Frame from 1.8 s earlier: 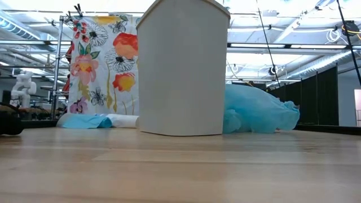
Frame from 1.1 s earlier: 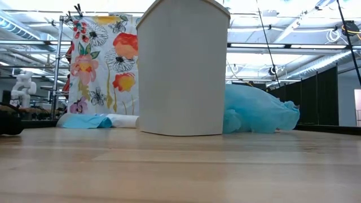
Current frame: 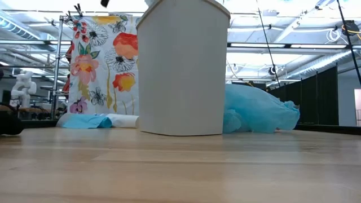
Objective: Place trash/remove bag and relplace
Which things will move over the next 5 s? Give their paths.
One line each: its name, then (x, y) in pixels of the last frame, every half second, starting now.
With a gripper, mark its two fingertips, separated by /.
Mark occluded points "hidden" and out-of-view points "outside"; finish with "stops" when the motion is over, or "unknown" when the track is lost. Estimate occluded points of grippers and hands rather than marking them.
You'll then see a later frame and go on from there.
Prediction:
robot's left gripper: outside (151, 25)/(151, 25) (162, 32)/(162, 32) (166, 33)/(166, 28) (160, 33)/(161, 24) (131, 22)/(134, 19) outside outside (152, 3)/(152, 3) (141, 15)/(141, 15) (133, 30)/(133, 30)
robot's right gripper: outside outside outside outside outside outside outside outside outside (192, 30)/(192, 30) (203, 55)/(203, 55)

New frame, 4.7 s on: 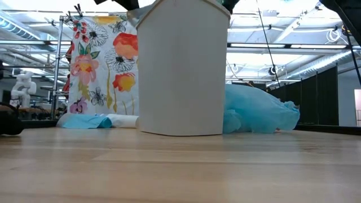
white trash bin: (183, 64) (184, 64) (186, 64) (187, 64) (187, 64) (187, 64) (187, 64) (187, 64) (187, 64) (184, 63) (170, 62)
empty blue bin liner: (178, 14) (181, 15) (183, 16) (186, 17) (186, 17) (186, 17) (186, 17) (186, 17) (186, 17) (183, 18) (169, 17)
robot's left gripper: (140, 17)/(140, 17) (142, 32)/(142, 32) (150, 21)/(150, 21) (156, 6)/(156, 6) outside outside outside outside outside outside outside
robot's right gripper: (197, 36)/(197, 36) (203, 53)/(203, 53) (217, 42)/(217, 42) (227, 30)/(227, 30) (229, 25)/(229, 25) (223, 18)/(223, 18) (221, 12)/(221, 12) (231, 15)/(231, 15) (234, 6)/(234, 6) (234, 33)/(234, 33) (229, 15)/(229, 15)

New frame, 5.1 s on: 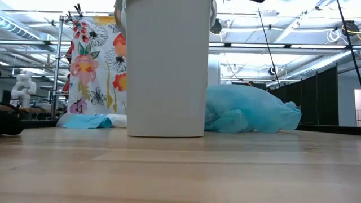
robot's left gripper: outside outside outside outside outside outside outside outside outside (95, 9)/(95, 9) (119, 37)/(119, 37)
robot's right gripper: (228, 2)/(228, 2) outside outside outside outside (219, 15)/(219, 15) outside outside outside (240, 0)/(240, 0) (228, 12)/(228, 12)

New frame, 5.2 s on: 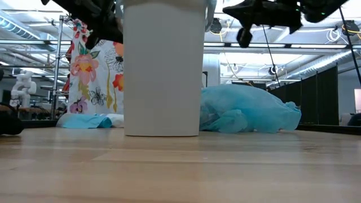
empty blue bin liner: (165, 18) (165, 18) (162, 20) (161, 21) (163, 21) (163, 22) (162, 24) (162, 25) (164, 25) stops
robot's left gripper: (129, 43)/(129, 43) (131, 30)/(131, 30) (137, 47)/(137, 47) (134, 52)/(134, 52) (118, 32)/(118, 32) (111, 27)/(111, 27) (120, 26)/(120, 26) (125, 47)/(125, 47) (114, 36)/(114, 36) (105, 24)/(105, 24) (112, 40)/(112, 39)
robot's right gripper: (223, 10)/(223, 10) (207, 19)/(207, 19) (198, 39)/(198, 39) (199, 45)/(199, 45) (218, 30)/(218, 30) (217, 16)/(217, 16) (207, 14)/(207, 14) (199, 45)/(199, 45) (216, 29)/(216, 29) (239, 29)/(239, 29) (239, 20)/(239, 20)

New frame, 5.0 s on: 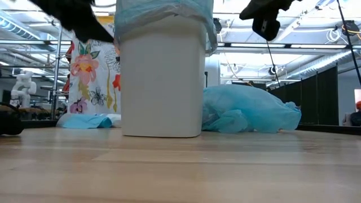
robot's left gripper: (112, 40)/(112, 39) (93, 72)/(92, 71) (80, 73)/(78, 72) stops
robot's right gripper: (239, 20)/(239, 20) (245, 12)/(245, 12) (250, 9)/(250, 9) (254, 25)/(254, 25) (266, 57)/(266, 57) (276, 49)/(276, 49) (288, 52)/(288, 52) (294, 63)/(294, 63) stops

